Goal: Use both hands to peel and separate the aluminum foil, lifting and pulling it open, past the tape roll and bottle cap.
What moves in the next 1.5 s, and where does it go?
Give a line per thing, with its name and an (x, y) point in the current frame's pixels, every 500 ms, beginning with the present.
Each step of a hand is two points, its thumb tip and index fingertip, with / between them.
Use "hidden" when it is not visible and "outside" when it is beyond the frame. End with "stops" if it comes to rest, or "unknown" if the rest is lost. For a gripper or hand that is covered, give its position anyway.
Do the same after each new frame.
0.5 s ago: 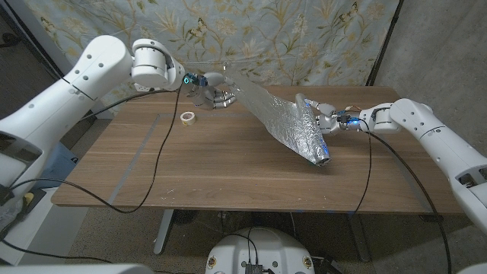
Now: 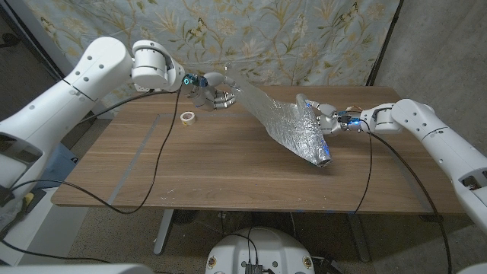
aluminum foil roll: (291, 125) (286, 124) (281, 124) (277, 124)
left hand: (234, 82)/(237, 93) (233, 79)/(234, 88) (232, 87)/(229, 95) (225, 91)/(225, 99)

